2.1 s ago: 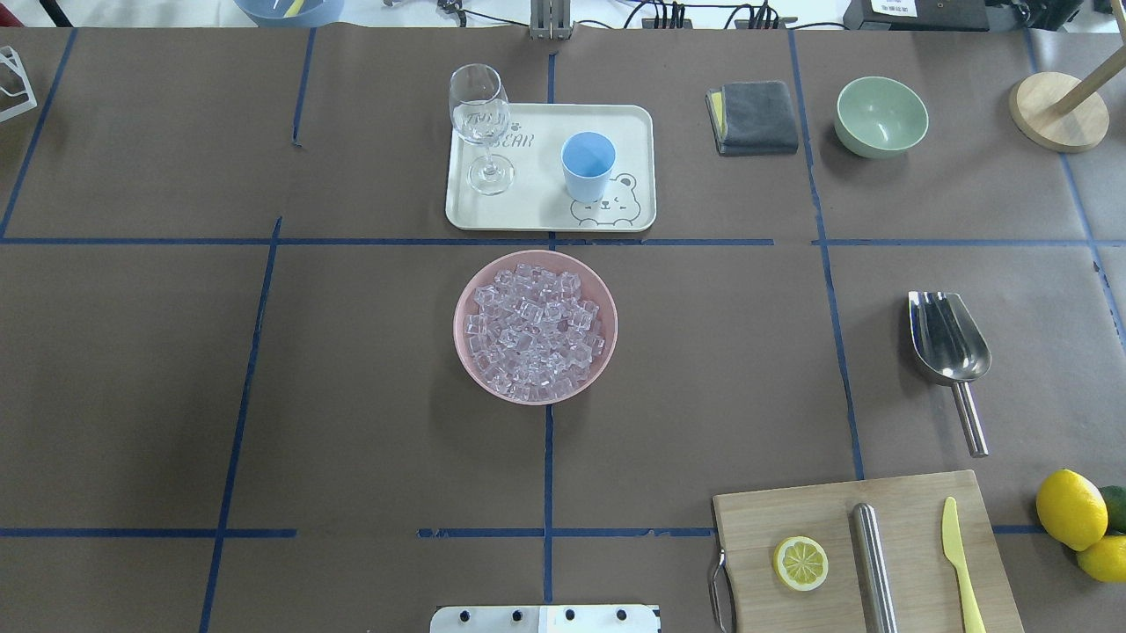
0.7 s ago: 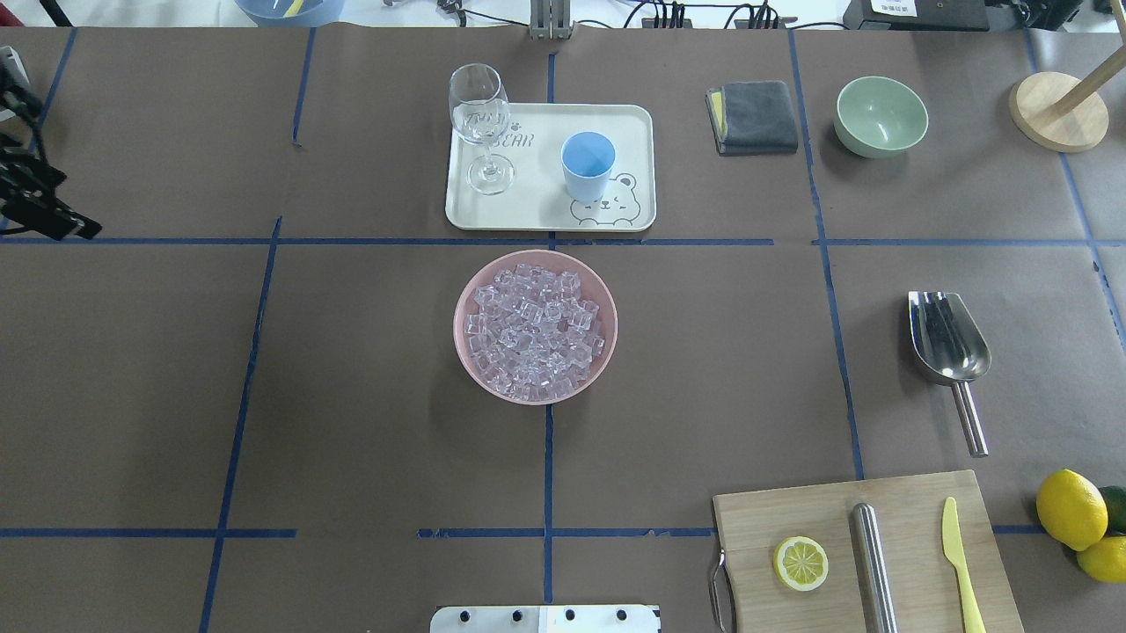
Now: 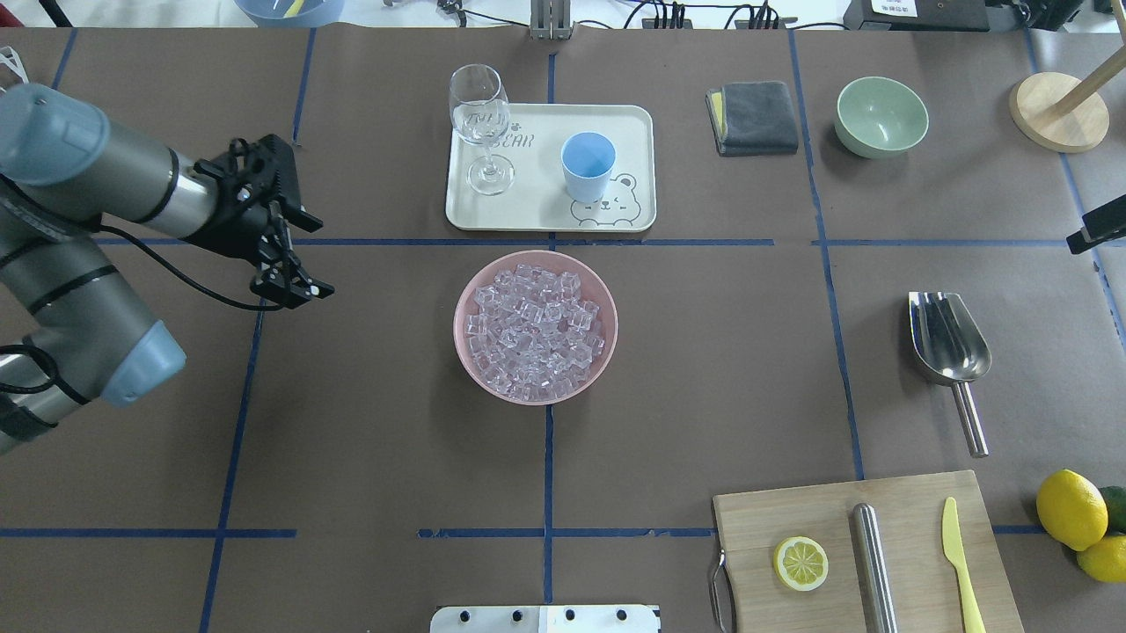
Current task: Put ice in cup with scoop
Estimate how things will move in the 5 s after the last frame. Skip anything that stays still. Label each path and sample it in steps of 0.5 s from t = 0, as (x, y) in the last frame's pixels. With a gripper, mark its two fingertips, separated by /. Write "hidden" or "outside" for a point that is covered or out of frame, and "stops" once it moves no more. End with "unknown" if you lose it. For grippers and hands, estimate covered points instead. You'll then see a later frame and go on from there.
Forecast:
metal scoop: (952, 353) (952, 353) (952, 353) (952, 353) (952, 353) (952, 353) (954, 336) (954, 291) (949, 231) (945, 171) (912, 175)
robot's left gripper: (316, 232)/(325, 292) (375, 261)/(380, 322) (397, 267)/(396, 330) stops
robot's right gripper: (1067, 248)/outside (1000, 299)/(1065, 307) (963, 356)/(1029, 364) (940, 395)/(1008, 400) (932, 412)/(1000, 415) (935, 422)/(987, 423) (949, 424)/(964, 425) (952, 354)/(967, 352) (987, 263)/(1000, 252) (981, 245)/(993, 231) (960, 255)/(970, 241)

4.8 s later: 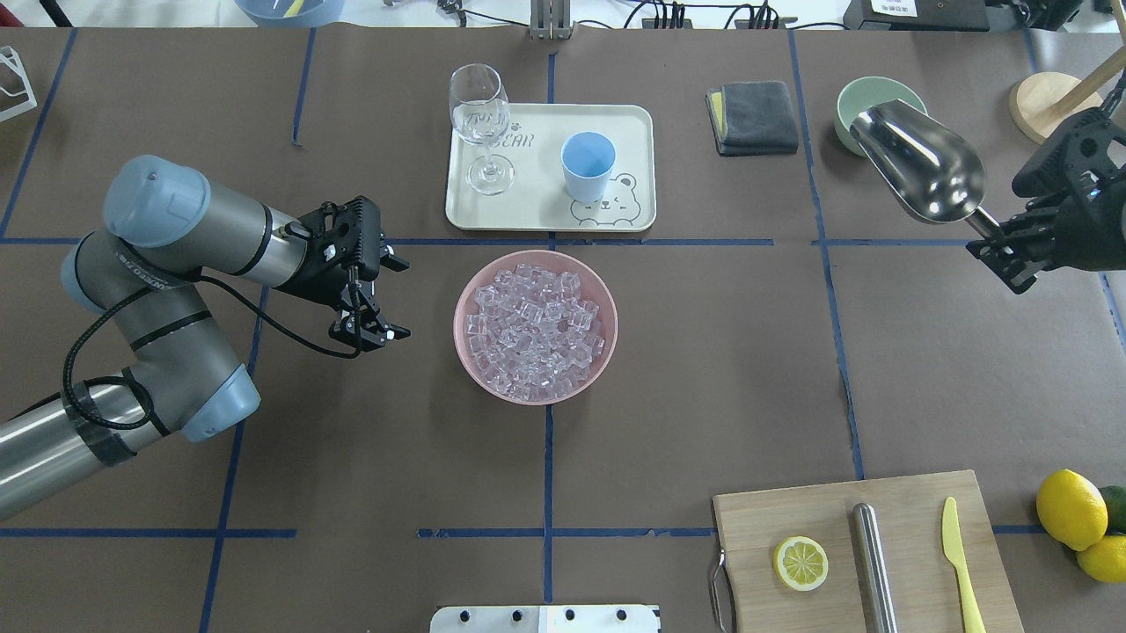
metal scoop: (929, 172) (878, 180) (820, 189) (773, 220) (726, 251) (699, 266) (677, 277) (659, 286) (643, 293) (628, 298) (612, 310)
robot's left gripper: (403, 273)/(403, 334) (399, 275)/(400, 335) (398, 276)/(398, 337) (402, 280)/(402, 341) (418, 304)/(416, 364) (424, 306)/(423, 366) (425, 307)/(424, 367) (435, 309)/(433, 370) stops
robot's right gripper: (970, 250)/(981, 237) (935, 246)/(945, 231) (891, 242)/(899, 226) (852, 252)/(857, 233) (815, 262)/(818, 243) (788, 272)/(790, 253) (766, 286)/(767, 266) (745, 296)/(745, 277) (738, 297)/(737, 278) (721, 295)/(720, 277) (709, 312)/(707, 294)

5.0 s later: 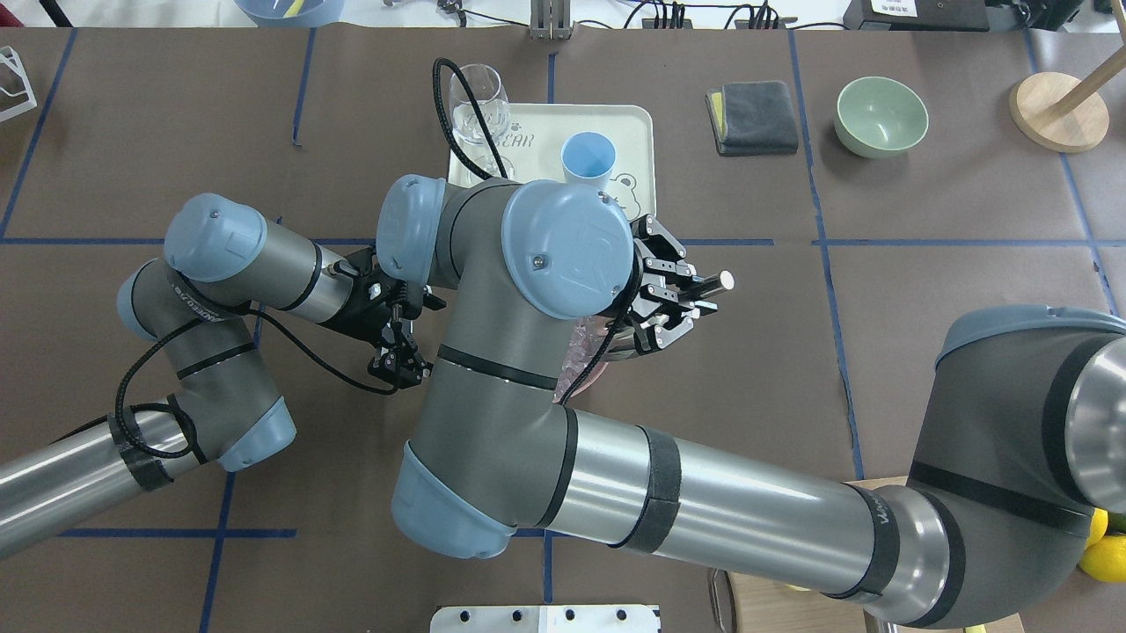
metal scoop: (612, 309) (609, 321) (605, 322) (606, 318) (607, 315) (600, 317) (592, 321) (583, 324) (575, 327) (567, 329) (562, 330)
robot's right gripper: (710, 310)/(708, 292) (708, 321)/(705, 303) (699, 321)/(697, 303) (707, 314)/(704, 296) (703, 313)/(701, 295) (693, 314)/(691, 297) (687, 315)/(685, 298) (685, 319)/(683, 303) (676, 323)/(674, 306) (667, 327)/(666, 310) (660, 330)/(659, 314)

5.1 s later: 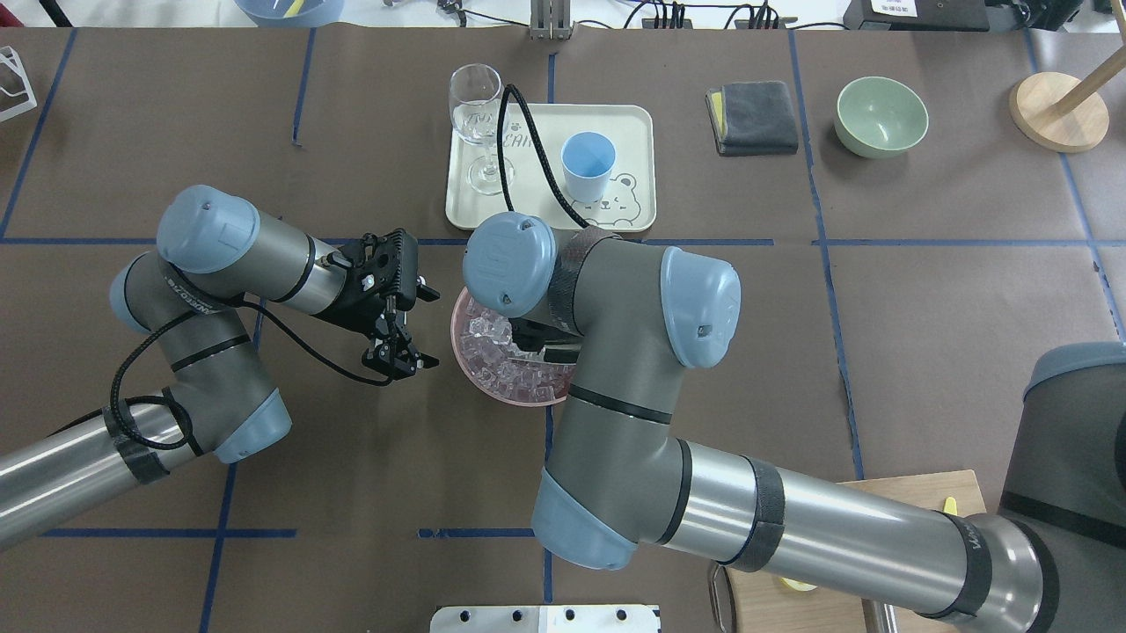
metal scoop: (561, 331) (557, 333) (563, 333) (568, 324) (578, 301) (619, 213) (669, 124) (679, 86) (674, 83) hidden (683, 121)
robot's left gripper: (433, 303)/(432, 363) (433, 302)/(431, 362) (431, 300)/(430, 360) (430, 298)/(428, 358) (429, 296)/(428, 357) (410, 268)/(411, 329) (331, 204)/(341, 264) (260, 163)/(279, 222) (190, 132)/(216, 193) (177, 113)/(204, 177) (179, 110)/(205, 175)
robot's right gripper: (660, 331)/(659, 314) (654, 338)/(653, 322) (651, 349)/(651, 333) (650, 346)/(650, 331) (659, 328)/(660, 312) (696, 262)/(699, 246) (750, 191)/(758, 177) (746, 162)/(755, 149) (746, 144)/(755, 130) (752, 154)/(760, 139) (757, 146)/(764, 131)

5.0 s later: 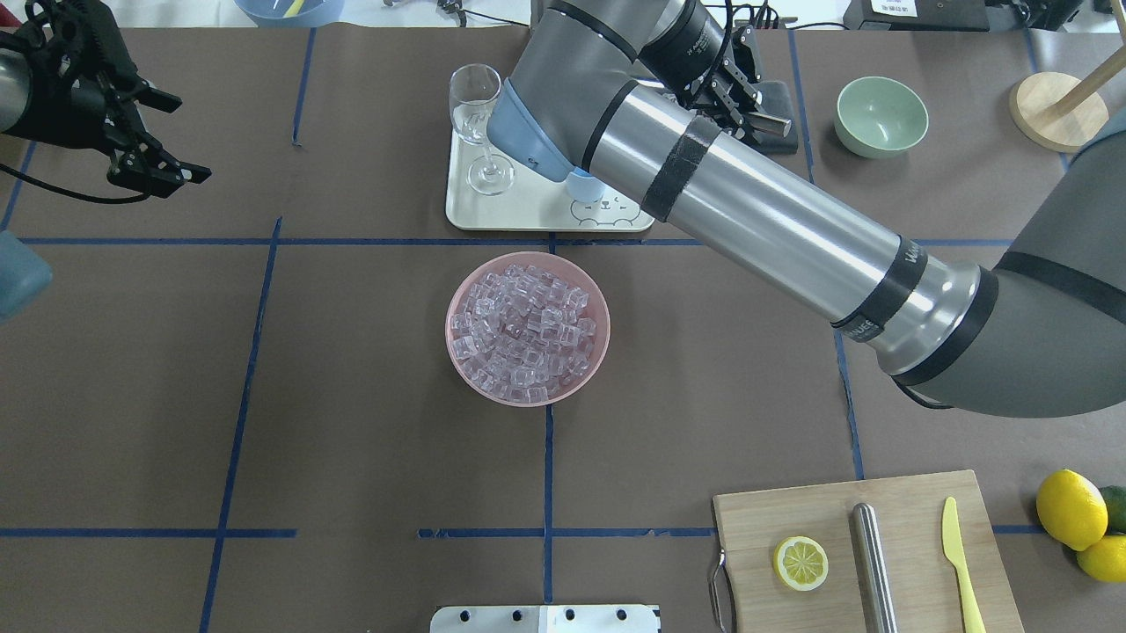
metal scoop: (683, 120) (686, 140) (688, 140) (691, 136) (696, 119) hidden (890, 127) (959, 165) (1006, 243) (1000, 312) (977, 328)
robot's left gripper: (179, 110)/(205, 175) (184, 104)/(210, 171) (183, 104)/(209, 171) (182, 106)/(208, 173) (185, 104)/(211, 171) (175, 108)/(204, 172) (142, 122)/(174, 182) (13, 131)/(63, 177) outside stops
robot's right gripper: (756, 146)/(763, 130) (768, 169)/(774, 154) (769, 163)/(775, 147) (774, 158)/(779, 142) (779, 148)/(785, 132) (834, 137)/(845, 123) (930, 186)/(942, 174) (995, 265)/(1010, 257) (1013, 339)/(1029, 336) (1000, 401)/(1016, 399) (975, 418)/(991, 417)

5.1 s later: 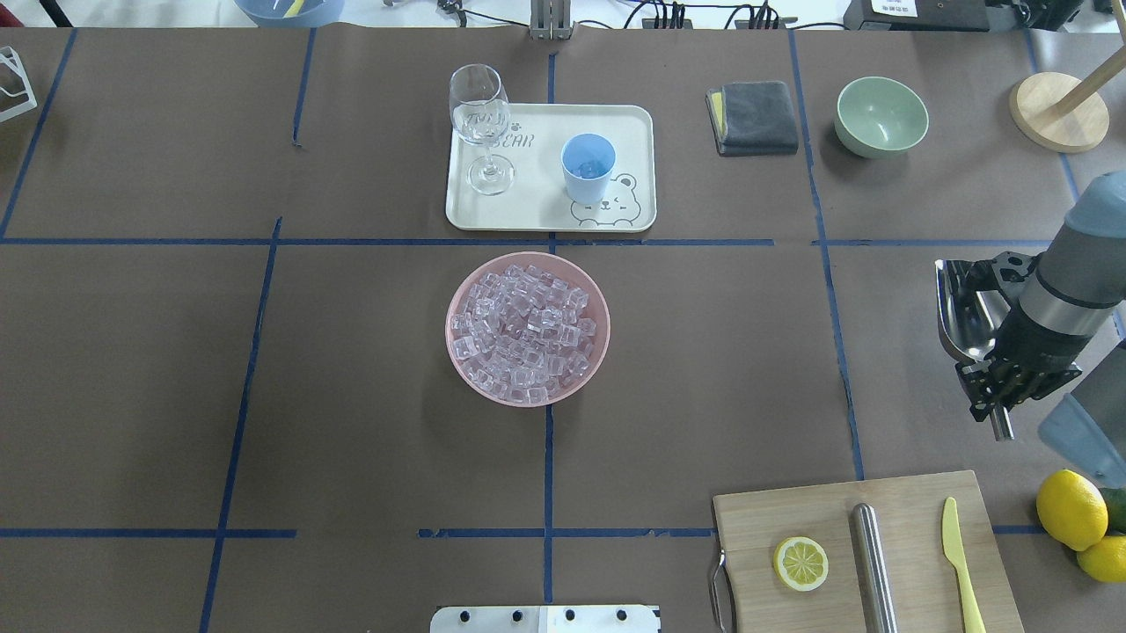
robot's right gripper: (974, 418)/(990, 416) (965, 409)/(999, 408) (983, 329)/(1054, 332) (1069, 243)/outside outside outside outside outside outside outside outside

